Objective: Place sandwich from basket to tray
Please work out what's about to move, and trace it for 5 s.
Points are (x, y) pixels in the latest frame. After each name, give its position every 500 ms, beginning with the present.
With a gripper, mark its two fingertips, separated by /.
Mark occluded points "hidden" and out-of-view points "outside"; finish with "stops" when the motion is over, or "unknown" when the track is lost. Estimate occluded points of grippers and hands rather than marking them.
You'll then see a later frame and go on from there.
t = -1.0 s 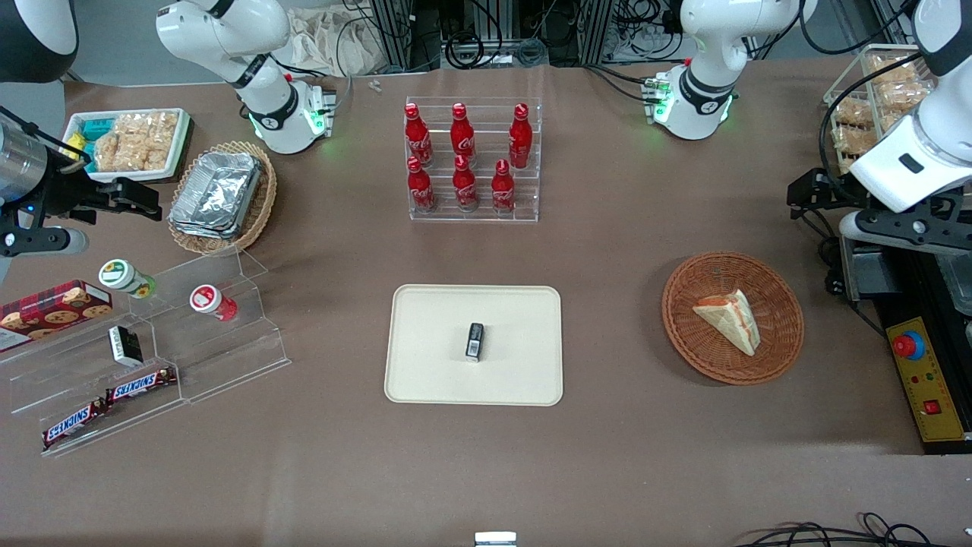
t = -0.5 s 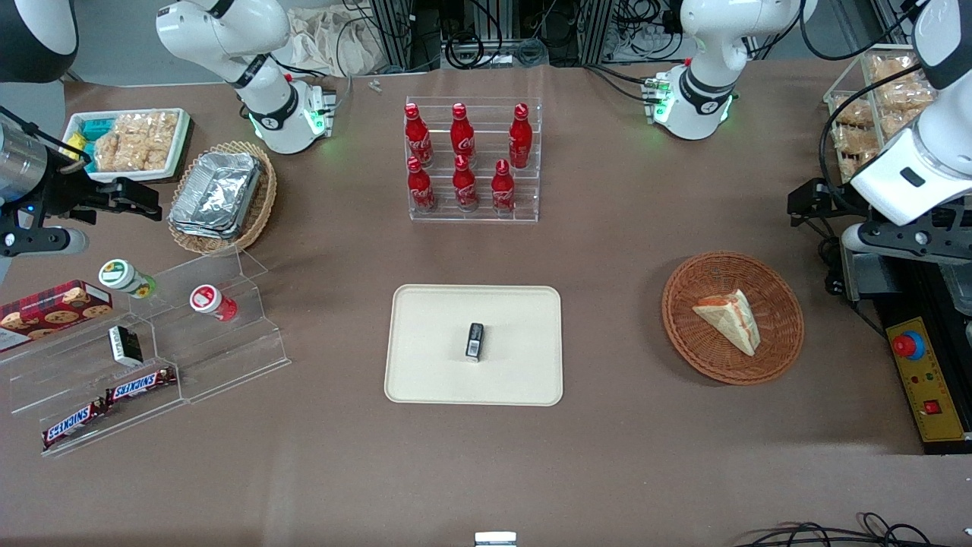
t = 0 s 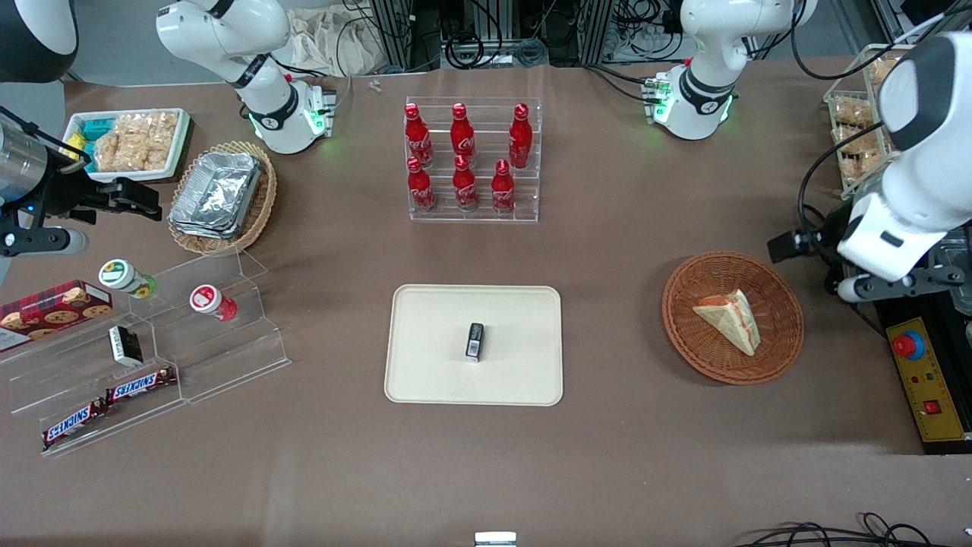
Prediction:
triangular sandwich: (731, 319) (731, 319) (731, 319) (731, 319) (731, 319) (735, 321) (736, 308) (662, 319) (568, 337) (534, 347) (535, 353)
gripper: (776, 265)/(832, 257) (746, 315)/(785, 293) (741, 326)/(768, 297) (728, 326)/(752, 294) (722, 320)/(736, 302) (735, 316)/(741, 308) (740, 299)/(748, 292) (632, 293)/(643, 290) (545, 317)/(554, 317) (532, 331)/(541, 332) (536, 340)/(543, 341)

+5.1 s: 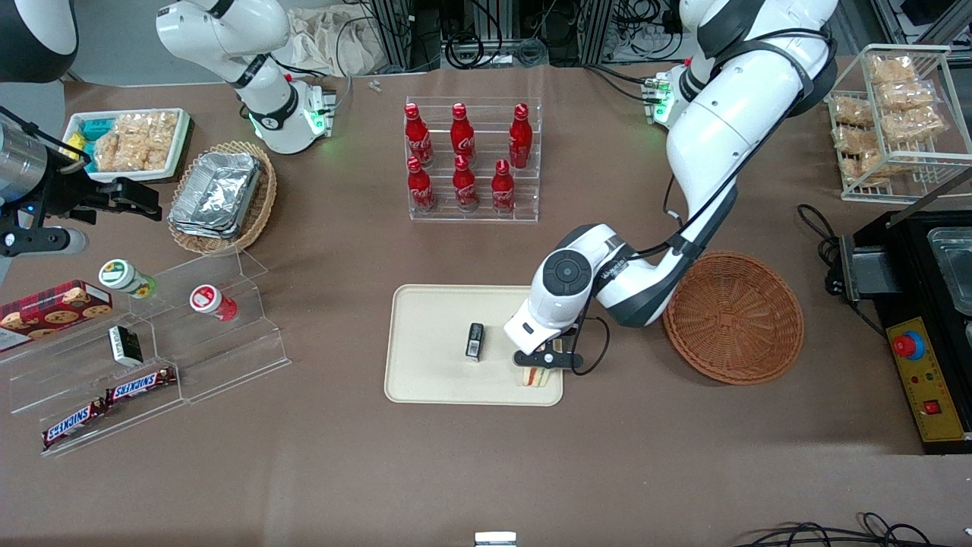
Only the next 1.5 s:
gripper: (535, 341)/(544, 341) (528, 356)/(567, 352) (611, 343)/(661, 330) (703, 295)/(758, 296)

